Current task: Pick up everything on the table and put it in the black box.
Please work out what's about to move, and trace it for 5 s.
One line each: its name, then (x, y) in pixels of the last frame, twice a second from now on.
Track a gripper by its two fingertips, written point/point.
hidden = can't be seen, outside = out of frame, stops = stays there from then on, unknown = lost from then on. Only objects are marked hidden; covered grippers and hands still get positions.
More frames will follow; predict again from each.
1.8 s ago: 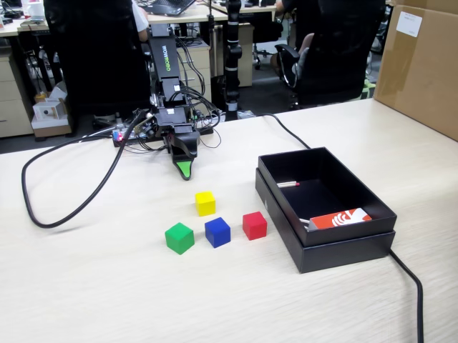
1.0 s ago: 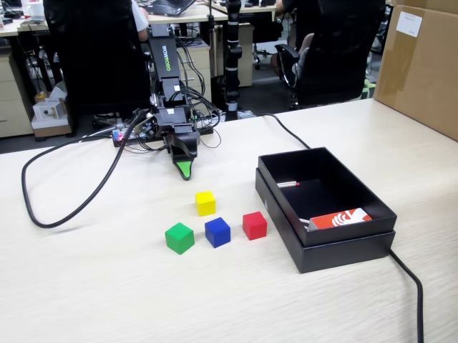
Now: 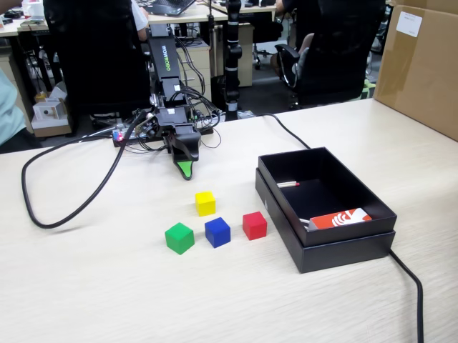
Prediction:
yellow cube: (205, 204) (205, 204) (205, 204) (205, 204) (207, 192) (250, 177) (295, 170) (300, 194) stops
black robot gripper: (188, 179)/(193, 160) (193, 186)/(197, 179) (197, 192)/(200, 197) (202, 202)/(205, 214) (204, 192)/(207, 204) (245, 177)/(253, 188) (286, 168)/(300, 178) (275, 183)/(293, 193) (217, 191)/(231, 203) (159, 199)/(170, 212) (167, 228)/(181, 246)

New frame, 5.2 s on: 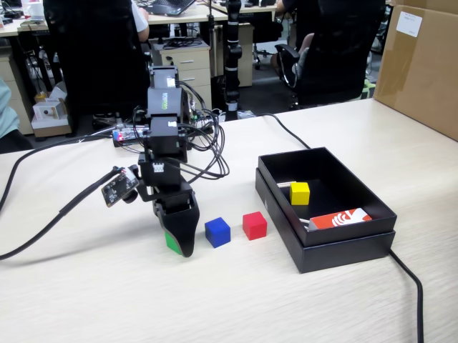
green cube: (180, 238) (174, 210) (268, 135) (295, 174) (298, 177) (298, 177) (298, 177) (298, 177) (298, 177) (300, 176) (297, 181)
blue cube: (218, 232) (218, 232) (218, 232) (218, 232) (218, 232) (218, 232) (239, 198) (260, 164) (283, 135) (290, 178) (304, 206)
black robot gripper: (172, 237)/(188, 257) (168, 212)/(175, 225) (261, 144)/(278, 146) (288, 172)/(302, 183) (268, 160)/(286, 160) (196, 188)/(210, 197) (222, 171)/(238, 178) (249, 155)/(266, 159) (275, 141)/(293, 142) (283, 177)/(298, 188) (276, 162)/(300, 162)

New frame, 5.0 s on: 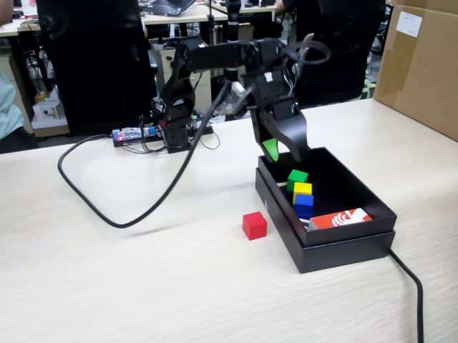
red cube: (255, 226) (255, 226) (259, 202) (267, 163) (276, 146) (288, 164) (296, 175) stops
black robot gripper: (276, 162)/(300, 162) (251, 194)/(273, 202) (248, 190)/(268, 199) (259, 162)/(277, 167) (271, 148)/(291, 151) (281, 156)/(311, 156) (280, 124)/(312, 106) (194, 122)/(203, 104) (179, 153)/(185, 147) (181, 166)/(185, 153) (182, 178)/(185, 159)

